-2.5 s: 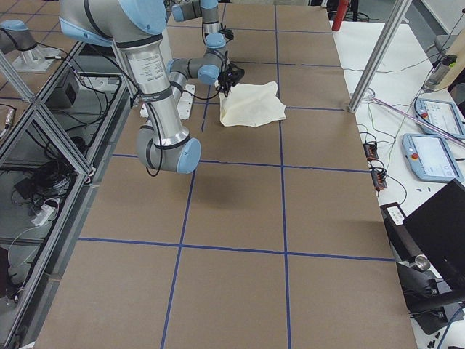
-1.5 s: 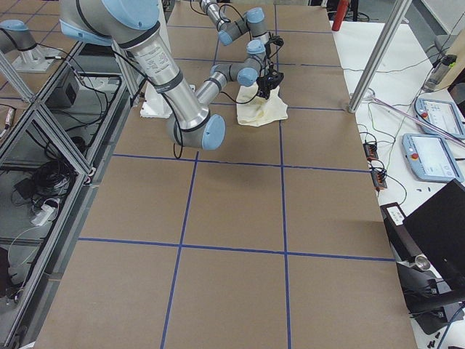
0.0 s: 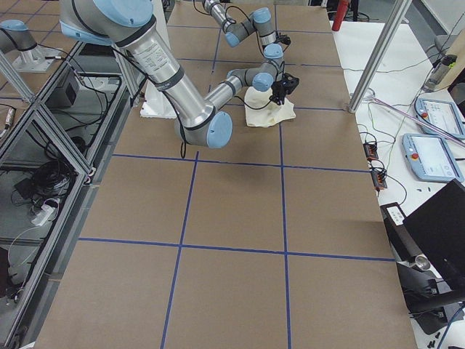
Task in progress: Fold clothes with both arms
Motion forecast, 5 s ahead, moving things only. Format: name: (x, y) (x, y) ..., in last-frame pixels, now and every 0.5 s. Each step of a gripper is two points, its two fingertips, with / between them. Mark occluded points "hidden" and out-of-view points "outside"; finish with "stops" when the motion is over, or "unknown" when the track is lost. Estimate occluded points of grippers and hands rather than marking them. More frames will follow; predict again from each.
robot's left gripper: (279, 77)/(280, 78) (284, 69)/(289, 73) (278, 67)/(282, 72) (265, 78)/(267, 81) (261, 83)/(261, 86) (262, 89)/(262, 91) (260, 89)/(259, 91) (255, 90)/(252, 91) (244, 87)/(241, 88) (236, 85)/(233, 86) (239, 74)/(236, 74)
robot's right gripper: (285, 100)/(280, 107) (289, 94)/(280, 106) (283, 93)/(275, 105) (290, 95)/(284, 107) (296, 100)/(291, 114) (298, 101)/(293, 115) (299, 102)/(294, 115) (301, 102)/(296, 116) (302, 103)/(297, 117) (303, 103)/(298, 117) (302, 106)/(298, 121)

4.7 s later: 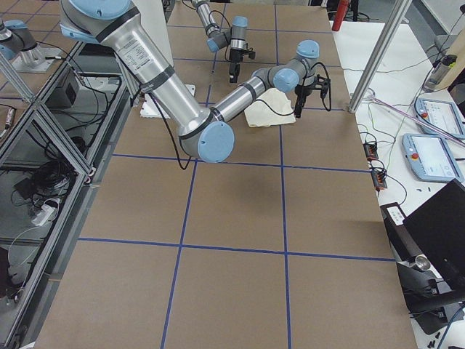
robot's left gripper: (234, 82)/(231, 82) (246, 66)/(243, 67) (268, 39)/(264, 41) (282, 13)/(276, 19) outside/(274, 2) outside/(266, 3) outside/(262, 5) outside outside outside outside
robot's right gripper: (302, 103)/(298, 117) (302, 111)/(298, 127) (302, 136)/(302, 153) (289, 177)/(295, 198) (261, 214)/(266, 238) (252, 218)/(254, 243) (249, 223)/(250, 249) (248, 226)/(248, 252) (247, 228)/(246, 254) (242, 233)/(240, 260) (240, 235)/(238, 262)

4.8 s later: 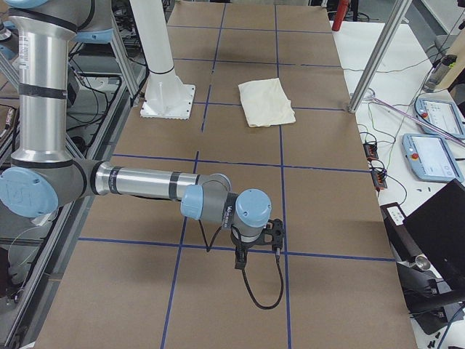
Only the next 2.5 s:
robot's right gripper: (241, 234)/(239, 261) (243, 230)/(241, 257) (249, 218)/(246, 244) (250, 214)/(248, 240) stops

